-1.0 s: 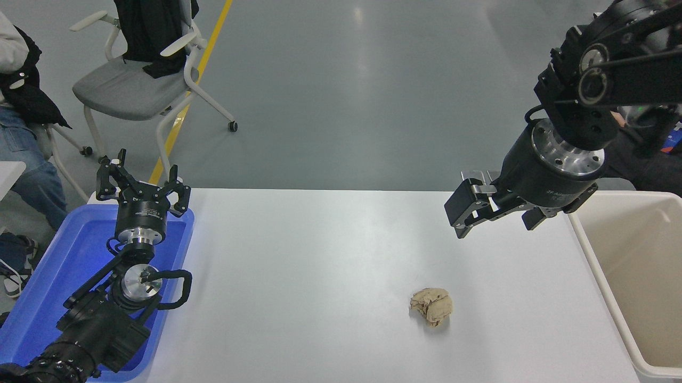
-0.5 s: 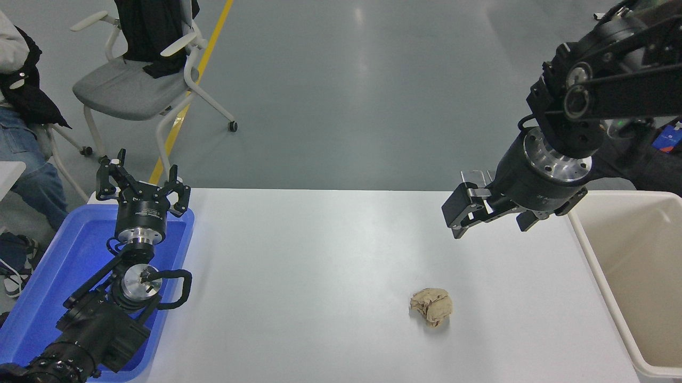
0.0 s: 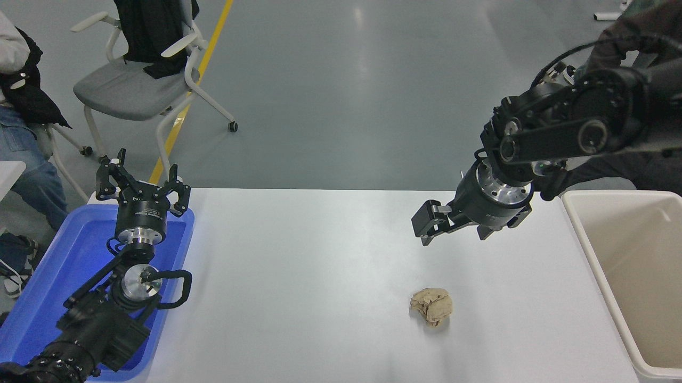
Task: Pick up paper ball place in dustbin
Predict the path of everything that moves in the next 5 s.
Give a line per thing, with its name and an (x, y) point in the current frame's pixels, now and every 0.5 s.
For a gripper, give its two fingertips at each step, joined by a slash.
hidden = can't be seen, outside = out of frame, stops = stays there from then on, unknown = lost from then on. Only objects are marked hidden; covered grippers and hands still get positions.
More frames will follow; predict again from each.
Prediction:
crumpled brown paper ball: (432, 306) (432, 306) (432, 306) (432, 306) (428, 292) (474, 231) (517, 185) (571, 167) (652, 186) (673, 238) (657, 270)
robot's right gripper: (429, 239)/(482, 235) (413, 271)/(457, 266) (418, 294)/(458, 288) (425, 308)/(443, 306) (432, 297)/(432, 297) (481, 236)/(481, 236) (526, 184)/(526, 184) (575, 173)/(575, 173) outside outside (639, 272)/outside

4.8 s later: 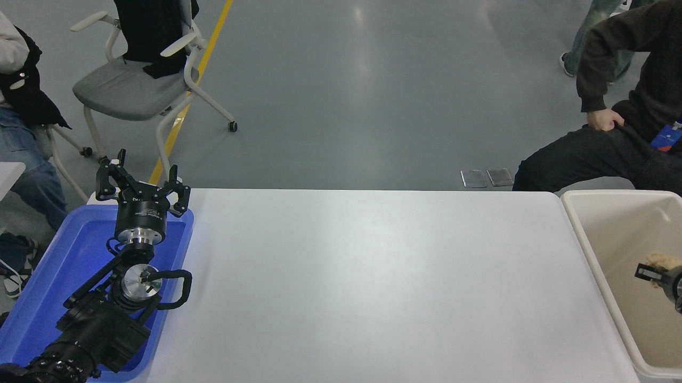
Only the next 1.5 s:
crumpled brown paper ball: (663, 270) (648, 270) hidden hidden
robot's right gripper: (670, 274)/(670, 274) (631, 270)/(680, 290) (615, 247)/(657, 273) (557, 174)/(554, 213)

